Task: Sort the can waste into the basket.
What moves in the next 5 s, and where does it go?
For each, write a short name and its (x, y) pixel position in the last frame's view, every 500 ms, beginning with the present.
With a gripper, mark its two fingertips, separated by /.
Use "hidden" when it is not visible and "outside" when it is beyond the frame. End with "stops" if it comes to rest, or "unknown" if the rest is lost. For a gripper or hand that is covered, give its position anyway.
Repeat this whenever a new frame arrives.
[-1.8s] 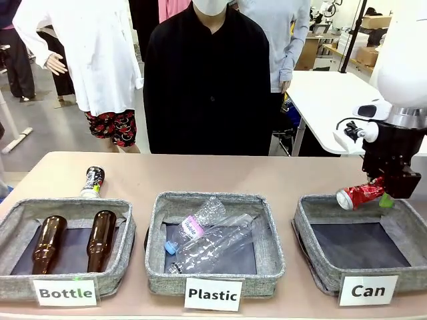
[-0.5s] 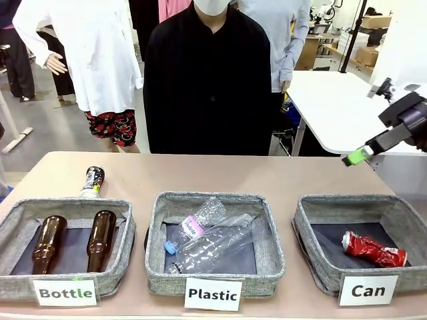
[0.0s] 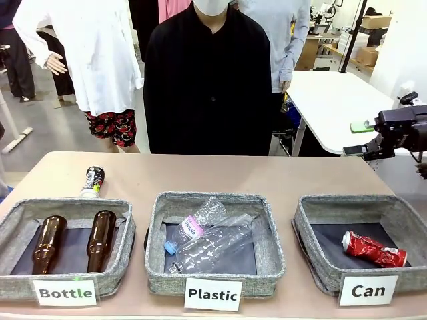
black and lime soda can: (93, 183) (93, 183) (93, 183) (93, 183) (93, 183) (93, 183) (93, 183) (93, 183) (92, 183) (90, 182) (88, 168)
robot's left gripper: outside outside outside outside (91, 169)/(61, 177) (94, 154)/(63, 161) (94, 160)/(63, 165) (109, 176)/(81, 180) (102, 187)/(79, 189) (97, 186)/(90, 187) (98, 178)/(94, 179)
robot's right gripper: (344, 154)/(350, 131) (343, 161)/(348, 142) stops

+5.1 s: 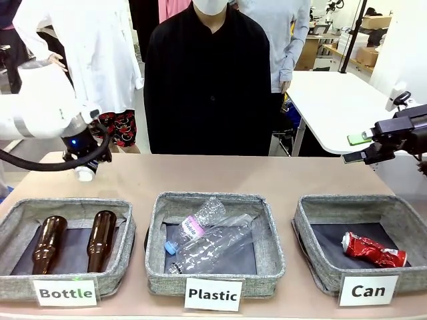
crushed red can: (374, 251) (374, 251) (374, 251) (374, 251) (374, 251) (374, 251) (374, 251) (374, 251) (371, 246) (367, 241) (364, 235)
black and lime soda can: (87, 165) (72, 157) (23, 199) (61, 191) (205, 170) (336, 188) (375, 196) (377, 195) (380, 212) (382, 234) (384, 256)
robot's left gripper: (97, 172)/(96, 173) (85, 170)/(85, 170) (39, 216)/(39, 216) (75, 196)/(75, 196) (242, 185)/(242, 185) (371, 203)/(371, 203) (394, 221)/(388, 213) (398, 218)/(386, 201) (399, 221)/(380, 195) (391, 215)/(369, 186) (299, 179)/(279, 160)
robot's right gripper: (344, 160)/(349, 142) (344, 160)/(349, 141) (344, 160)/(349, 141) (348, 160)/(354, 142) outside outside outside outside outside outside outside

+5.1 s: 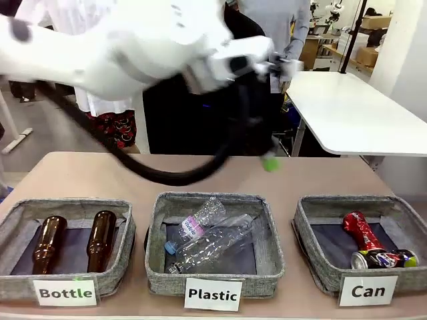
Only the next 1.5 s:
robot's left gripper: (275, 169)/(256, 153) (156, 151)/(143, 148) (61, 135)/(60, 160) (55, 133)/(57, 160)
robot's right gripper: outside (363, 170)/(366, 150) (345, 143)/(353, 113) (349, 143)/(355, 113)

